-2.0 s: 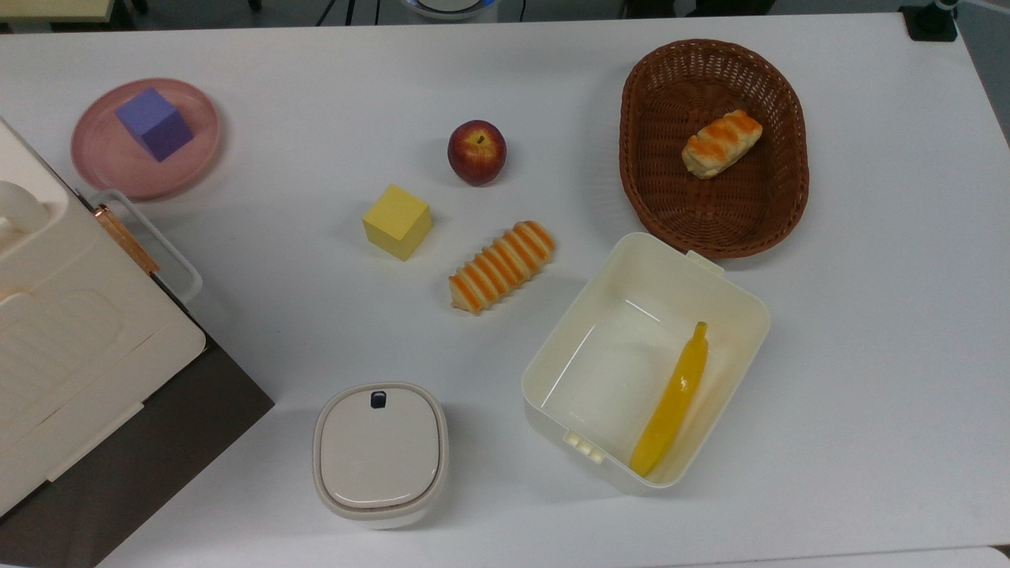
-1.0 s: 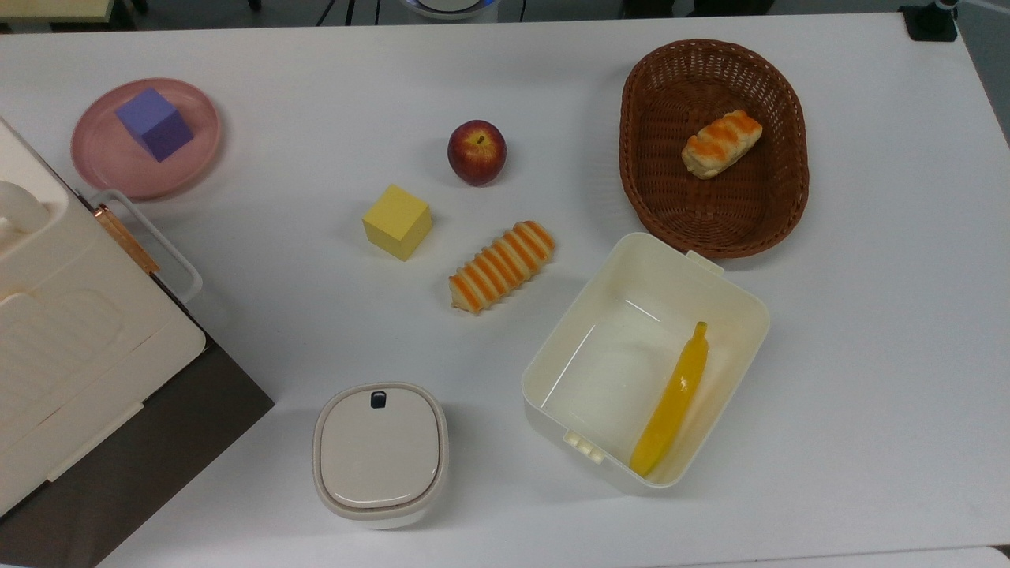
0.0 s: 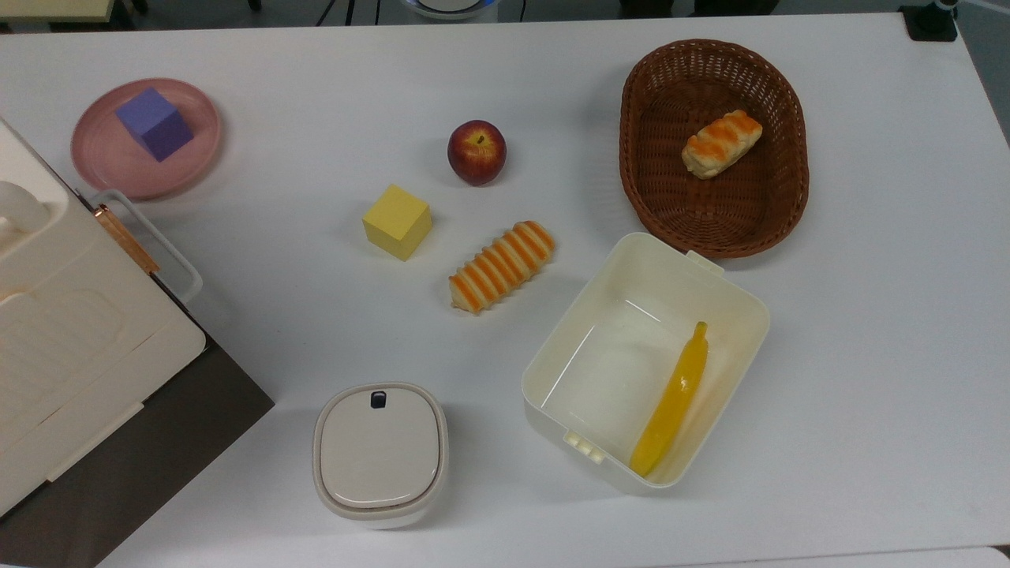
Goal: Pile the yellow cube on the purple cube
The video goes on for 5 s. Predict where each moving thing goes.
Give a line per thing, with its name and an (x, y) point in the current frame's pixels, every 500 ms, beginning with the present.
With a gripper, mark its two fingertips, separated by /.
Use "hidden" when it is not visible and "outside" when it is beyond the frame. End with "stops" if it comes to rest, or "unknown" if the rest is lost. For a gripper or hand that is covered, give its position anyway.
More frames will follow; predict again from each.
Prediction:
robot gripper: outside (423, 24)/(526, 19) (412, 43)/(513, 38) (403, 45)/(504, 36) (375, 50)/(476, 35) (344, 78)/(441, 73) (315, 127)/(403, 142) (305, 163)/(380, 192) (321, 171)/(390, 203) (343, 185)/(410, 218) (343, 186)/(409, 220)

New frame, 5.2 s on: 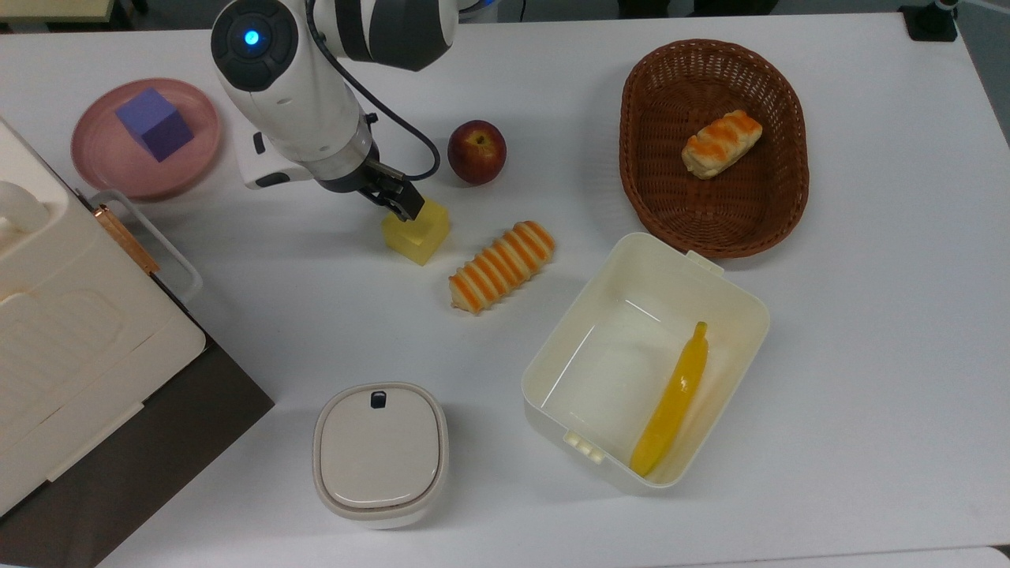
yellow cube: (415, 229) (415, 229) (415, 229) (417, 230) (408, 232) (315, 182) (218, 131) (155, 96) (130, 77) (121, 84) (121, 92)
robot gripper: (339, 185)/(406, 219) (371, 196)/(439, 229) (379, 205)/(446, 239) (388, 212)/(444, 240) (382, 213)/(432, 240) (285, 161)/(336, 188) (187, 107)/(239, 135) (126, 70)/(178, 100) (101, 52)/(153, 82) (94, 58)/(146, 88) (84, 69)/(150, 90)

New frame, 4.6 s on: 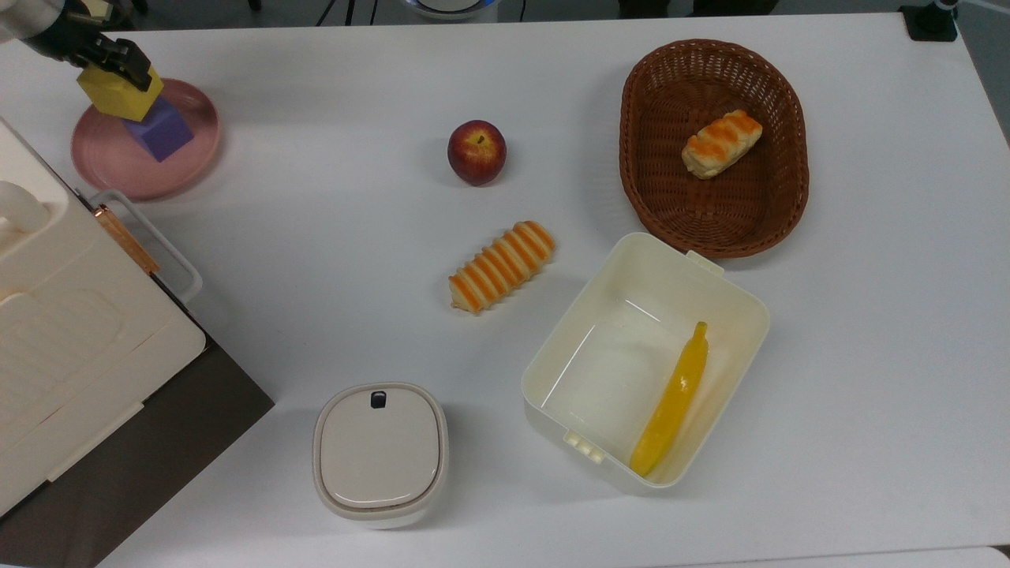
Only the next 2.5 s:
robot gripper: (93, 60)/(145, 90) (82, 71)/(151, 90) (65, 57)/(134, 76) (68, 46)/(144, 66) (162, 87)/(249, 110) (275, 90)/(373, 109)

